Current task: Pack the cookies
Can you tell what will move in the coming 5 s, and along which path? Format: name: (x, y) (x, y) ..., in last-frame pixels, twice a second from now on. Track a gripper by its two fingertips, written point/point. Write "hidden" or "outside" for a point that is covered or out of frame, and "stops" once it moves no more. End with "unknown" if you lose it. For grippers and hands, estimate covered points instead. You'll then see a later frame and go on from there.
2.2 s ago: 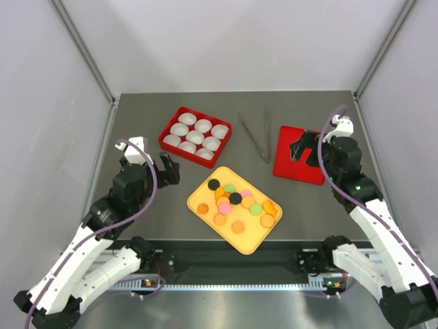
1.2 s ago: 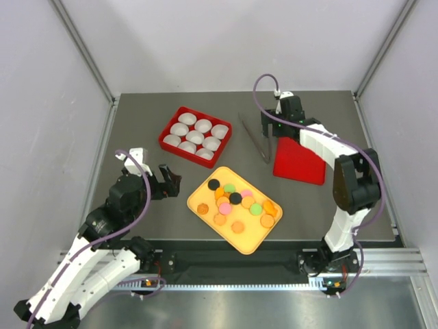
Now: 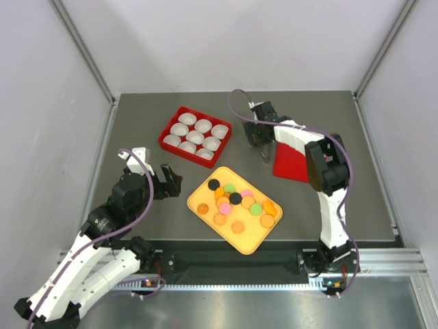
metal tongs: (259, 134) (259, 135) (264, 128) (269, 121) (260, 158) (261, 194) (263, 218) (262, 229) stops
robot's right gripper: (252, 146)/(269, 141) (254, 146)/(267, 143) (259, 136)/(270, 134) (266, 132)/(277, 130) (260, 166)/(269, 161) (264, 208)/(271, 202) (270, 229)/(276, 223) (267, 237)/(273, 229) (266, 239)/(273, 230) (267, 243)/(274, 234) (265, 244)/(272, 235)

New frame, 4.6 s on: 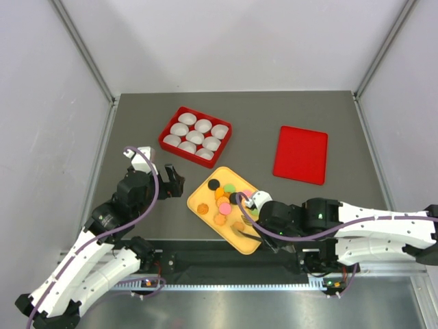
metal tongs: (261, 232) (260, 231) (252, 203) (234, 154) (217, 137) (201, 121) (201, 122) (201, 125) (202, 127) (207, 128) (234, 160)
orange swirl cookie: (238, 227) (236, 223) (231, 193) (217, 140) (200, 124) (184, 108) (185, 110) (186, 115) (187, 120) stops
robot's left gripper: (159, 179)/(183, 178) (159, 179)/(183, 178) (159, 179)/(183, 178) (146, 177)/(171, 174) (141, 179)/(165, 175) stops
robot's right gripper: (266, 243)/(273, 235) (265, 243)/(271, 236) (256, 223)/(261, 217) (231, 142)/(238, 138) (204, 124)/(210, 121) (200, 127)/(205, 125) (201, 129)/(206, 127) (203, 134)/(208, 131) (202, 134)/(209, 131) (203, 126)/(211, 123) (240, 163)/(248, 158)

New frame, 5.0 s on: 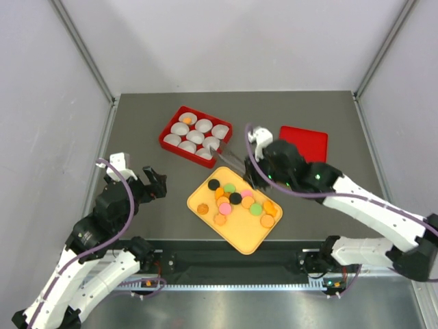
metal tongs: (236, 163) (271, 198) (268, 205) (266, 209) (265, 211) (262, 206) (244, 163) (218, 131) (212, 130) stops
round orange cookie: (248, 202) (248, 202) (248, 202) (248, 202) (248, 202) (243, 193) (226, 148) (204, 119) (201, 120) (202, 122) (203, 124)
robot's right gripper: (245, 175)/(252, 171) (275, 207)/(282, 202) (271, 214)/(279, 209) (269, 220)/(278, 214) (268, 221)/(277, 216) (267, 215)/(274, 211) (250, 181)/(257, 177) (217, 129)/(223, 127) (213, 136)/(219, 134) (214, 138)/(220, 136) (215, 140)/(222, 137)

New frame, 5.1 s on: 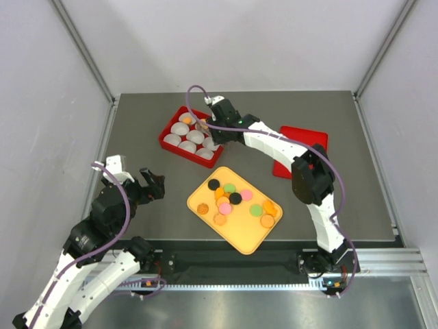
metal tongs: (212, 133) (212, 132) (235, 144) (247, 163) (251, 186) (255, 209) (253, 209) stops
robot's right gripper: (214, 140)/(222, 137) (215, 139)/(223, 135) (235, 135)/(243, 132) (256, 211)/(264, 206) (265, 220)/(273, 215) (261, 221)/(270, 216) (259, 221)/(267, 216) stops

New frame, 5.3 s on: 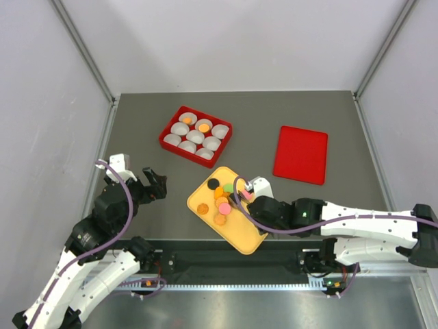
metal tongs: (252, 211) (251, 186) (242, 158) (232, 140) (231, 138) (231, 138) (231, 139) (232, 136) (241, 141) (262, 189) (264, 201)
round black cookie: (235, 198) (234, 169) (227, 142) (220, 127) (219, 126) (219, 127) (219, 128) (220, 131) stops
robot's right gripper: (256, 222)/(263, 217) (258, 208)/(265, 204) (241, 150)/(248, 148) (233, 150)/(239, 147) (231, 144)/(237, 141) (231, 145)/(238, 143) (231, 145)/(239, 142) (232, 144)/(240, 141) (238, 140)/(247, 137) (263, 197)/(272, 193) (269, 212)/(278, 208)

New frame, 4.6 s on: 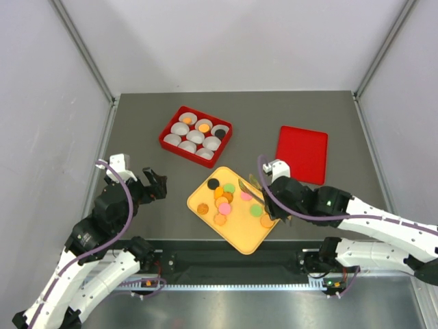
metal tongs: (264, 198) (264, 202) (264, 205) (263, 207) (262, 208) (261, 207) (257, 196) (241, 152) (207, 137) (194, 136) (194, 137)
round pink cookie: (246, 195) (246, 195) (246, 195) (246, 195) (246, 195) (245, 195) (239, 181) (224, 137) (191, 123) (178, 123) (179, 125)
robot's right gripper: (266, 207)/(275, 203) (269, 213)/(278, 209) (266, 215)/(276, 211) (265, 217)/(274, 212) (264, 218)/(272, 214) (264, 216)/(272, 212) (262, 208)/(269, 203) (244, 159)/(253, 156) (206, 141)/(213, 138) (195, 141)/(201, 138) (194, 143)/(202, 140)

